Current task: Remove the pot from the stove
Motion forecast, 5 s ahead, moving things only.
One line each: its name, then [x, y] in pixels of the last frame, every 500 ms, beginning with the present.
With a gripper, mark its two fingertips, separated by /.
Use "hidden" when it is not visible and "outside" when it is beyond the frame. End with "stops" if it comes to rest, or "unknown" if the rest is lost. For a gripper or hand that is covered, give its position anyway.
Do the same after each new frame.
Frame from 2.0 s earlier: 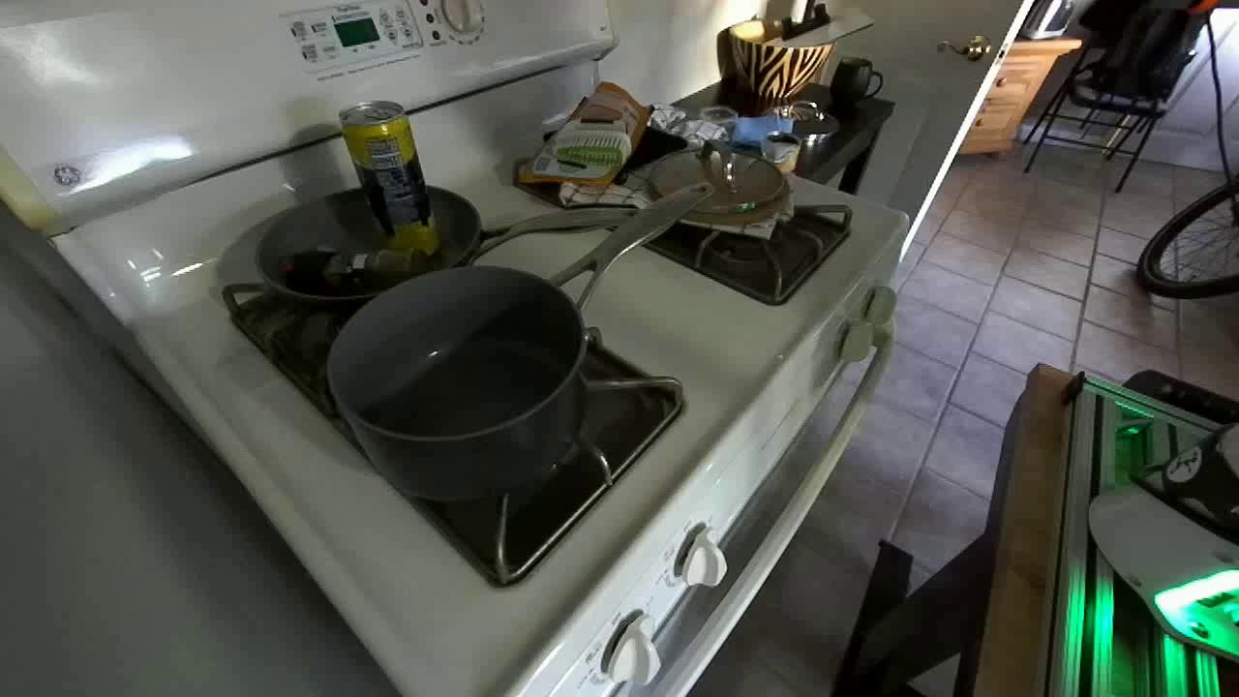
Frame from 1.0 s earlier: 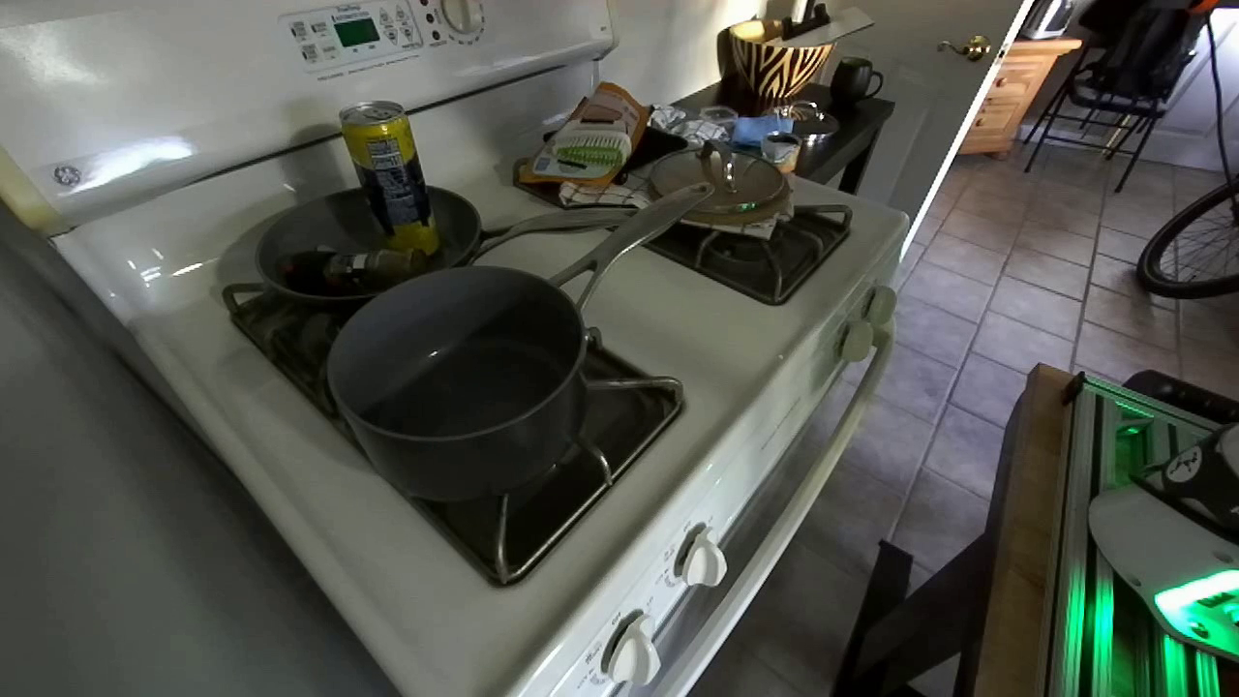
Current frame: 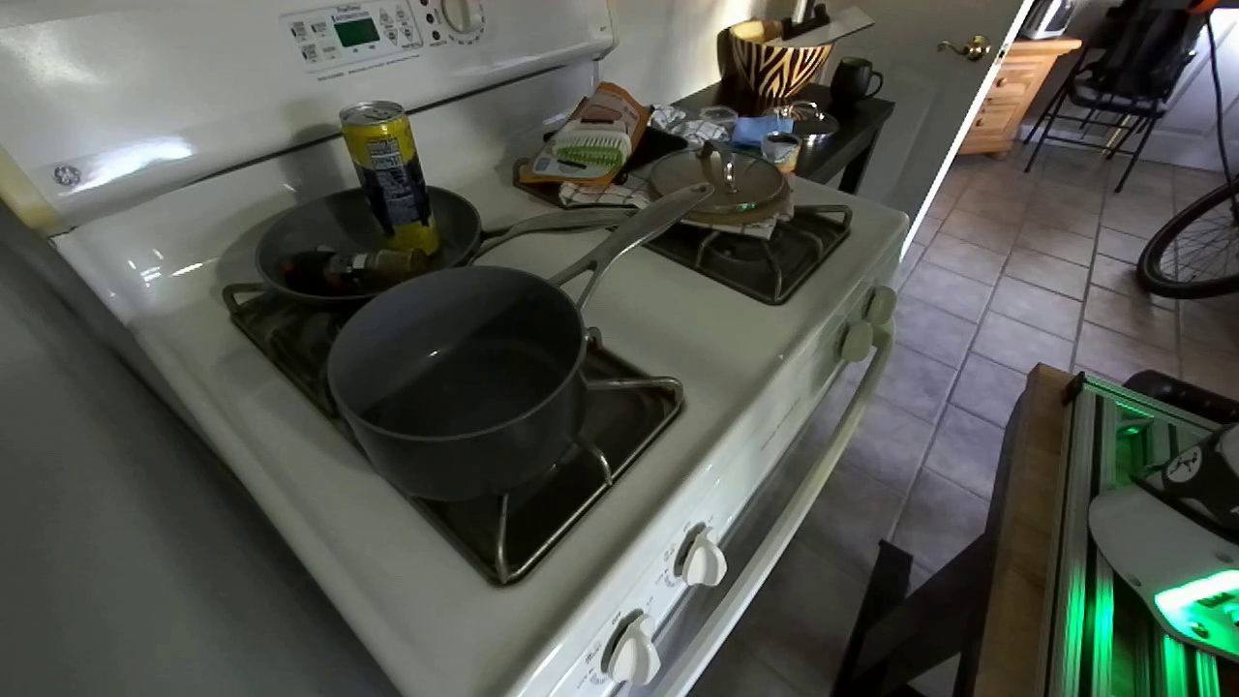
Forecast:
gripper: outside outside [785, 14]/[800, 26] [748, 49]/[795, 69] [698, 107]/[768, 118] [675, 125]/[747, 146] [578, 142]/[653, 181] [563, 200]/[655, 229] [593, 219]/[677, 246] [602, 228]/[686, 253] [615, 244]/[697, 268]

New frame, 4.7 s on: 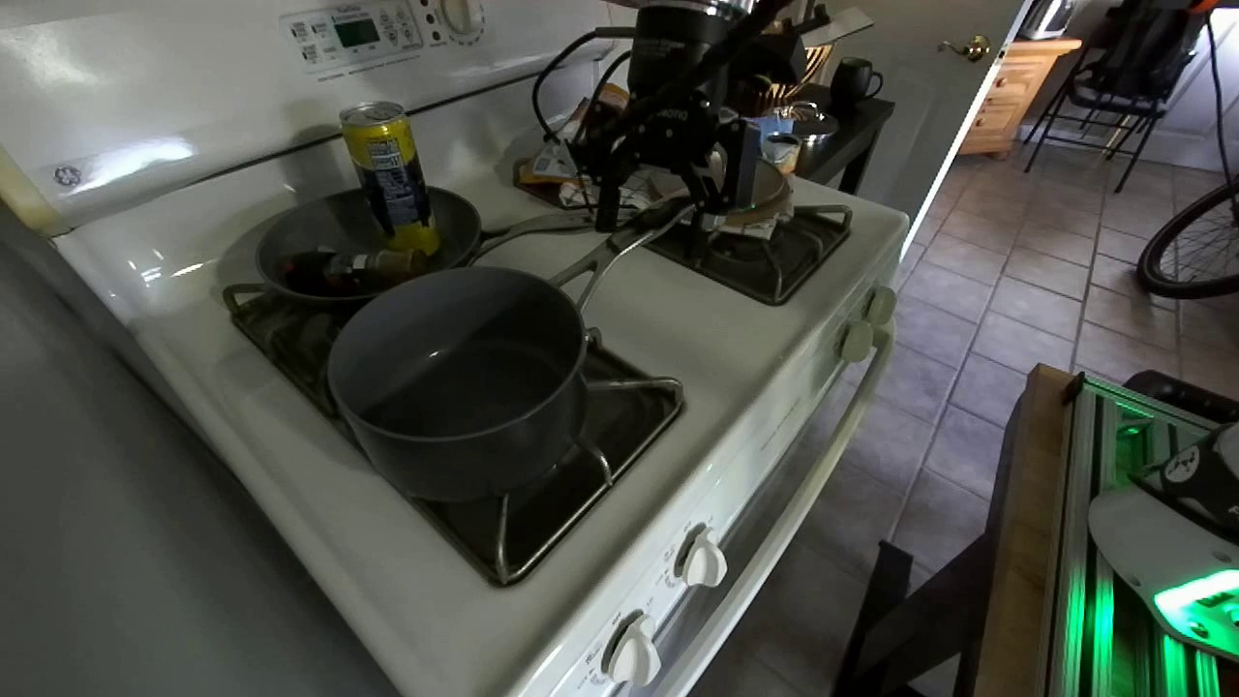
dark gray saucepan: [468, 374] [468, 374] [472, 376] [474, 378] [454, 374] [431, 362] [412, 346] [394, 330] [451, 304] [510, 271] [519, 149]
gripper: [610, 235]/[693, 260] [615, 248]/[694, 274] [621, 263]/[666, 282] [636, 272]/[644, 275] [598, 260]/[606, 264] [581, 271]/[589, 276] [580, 275]/[588, 280] [579, 248]/[586, 253] [655, 200]/[663, 204] [700, 192]/[709, 195] [694, 114]/[699, 116]

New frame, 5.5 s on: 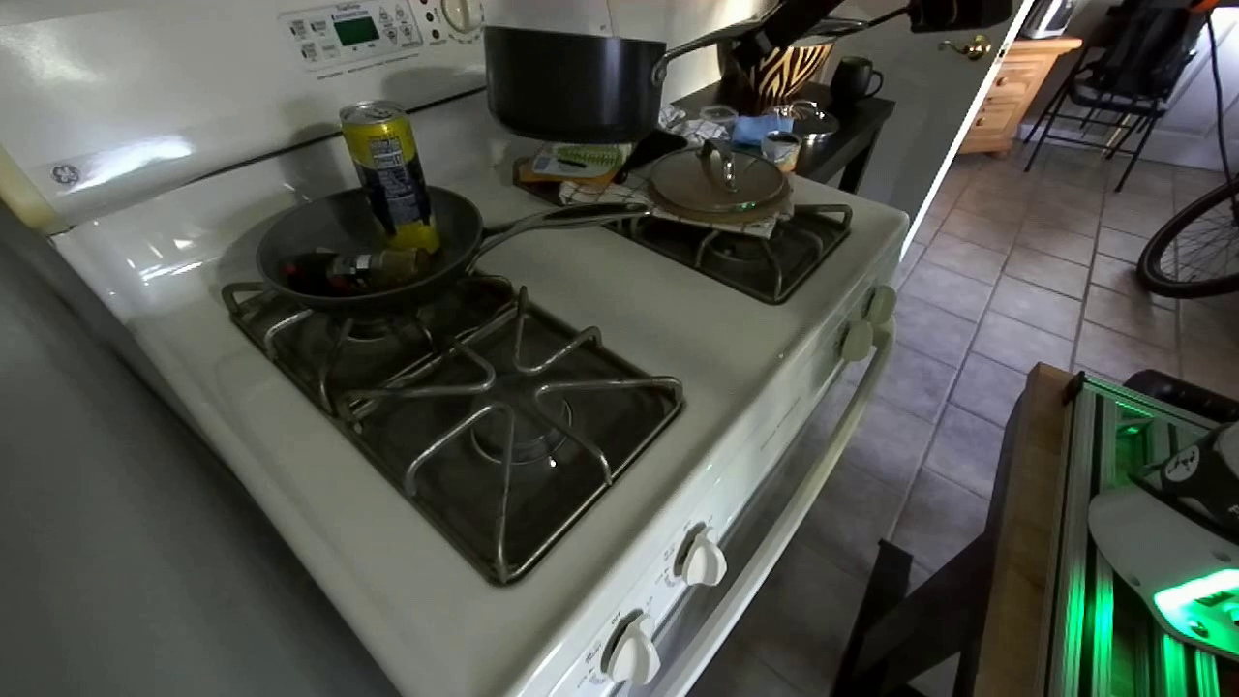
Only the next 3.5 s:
dark gray saucepan: [591, 81] [602, 108] [576, 116] [527, 108] [503, 121] [509, 156] [509, 174] [493, 176]
gripper: [729, 74]/[730, 75] [730, 103]/[730, 103] [683, 107]/[681, 108] [628, 99]/[625, 100] [604, 116]/[601, 117] [604, 151]/[601, 152] [602, 163]/[599, 164] [592, 169]/[586, 173]

